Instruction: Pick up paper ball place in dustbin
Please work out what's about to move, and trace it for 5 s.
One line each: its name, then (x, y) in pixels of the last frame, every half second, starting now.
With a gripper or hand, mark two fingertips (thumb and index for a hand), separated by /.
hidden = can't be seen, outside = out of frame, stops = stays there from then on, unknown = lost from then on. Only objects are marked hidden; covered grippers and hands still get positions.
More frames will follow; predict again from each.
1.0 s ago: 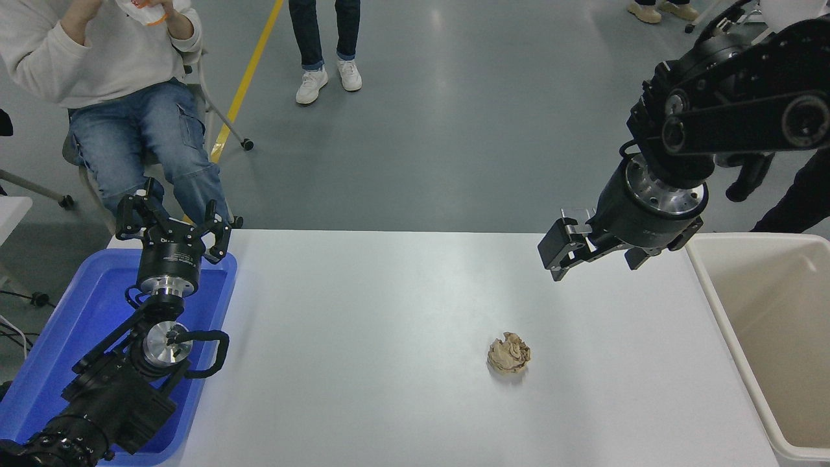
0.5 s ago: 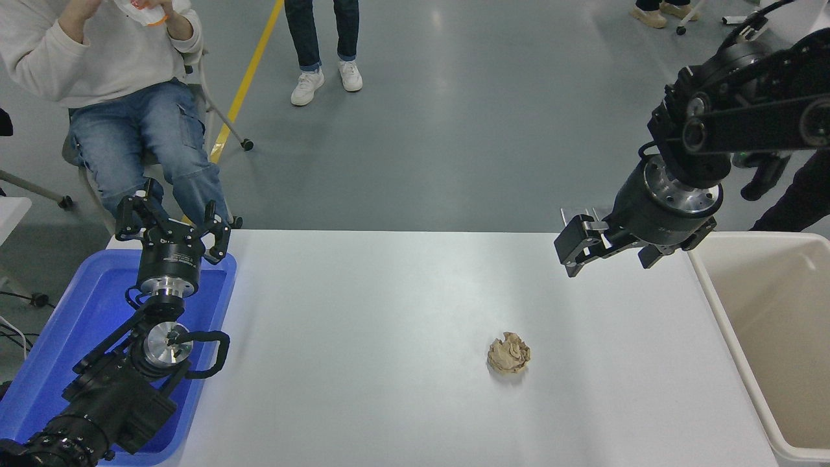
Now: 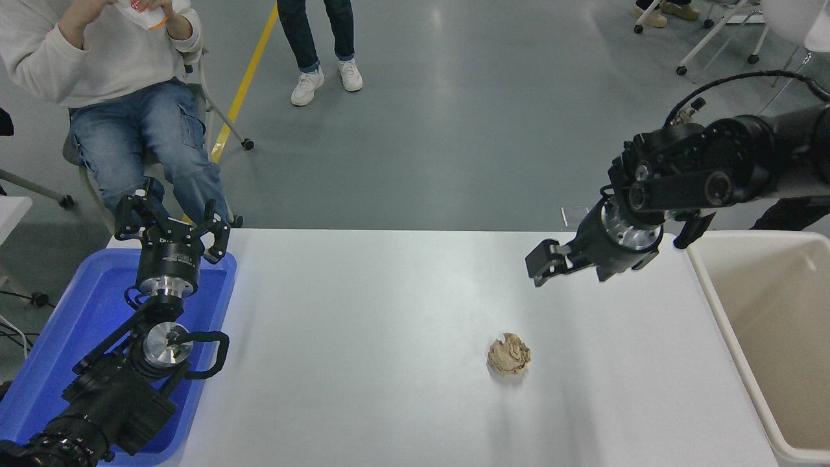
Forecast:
crumpled brown paper ball: (510, 354) (510, 354) (510, 354) (510, 354) (510, 356) (528, 338) (589, 264) (654, 201) (681, 192) hidden (824, 326)
human hand on the left: (112, 3)/(122, 0) (112, 3)/(122, 0) (110, 3)/(119, 0) (108, 4)/(118, 0) (111, 6)/(118, 0) (105, 5)/(114, 0) (101, 5)/(112, 0) (121, 23)/(133, 16) (156, 64)/(168, 61) (198, 110)/(206, 112) (217, 132)/(223, 137)
human hand on the right: (156, 4)/(141, 4) (155, 4)/(140, 4) (152, 3)/(136, 3) (151, 3)/(136, 4) (150, 5)/(133, 12) (147, 4)/(130, 11) (145, 3)/(129, 10) (156, 20)/(140, 33) (172, 46)/(162, 63) (184, 50)/(187, 67) (190, 52)/(197, 69)
robot's right gripper: (543, 279)/(601, 275) (485, 317)/(536, 317) (487, 344)/(534, 338) (497, 348)/(543, 342) (501, 352)/(530, 352) (515, 351)/(515, 351) (600, 249)/(600, 249) (654, 185)/(654, 185) (722, 183)/(722, 183) outside outside

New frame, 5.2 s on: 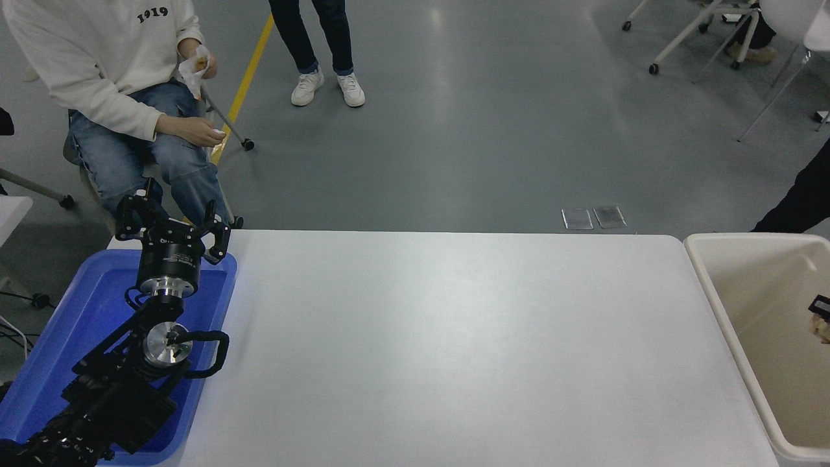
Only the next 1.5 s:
crumpled brown paper ball: (824, 326) (792, 332) hidden hidden
human hand on the left: (218, 134)/(223, 139) (193, 82)/(201, 83) (157, 6)/(163, 1) outside
robot's right gripper: (828, 316)/outside (785, 310)/(827, 352) (770, 270)/(793, 316) (688, 153)/(659, 201)

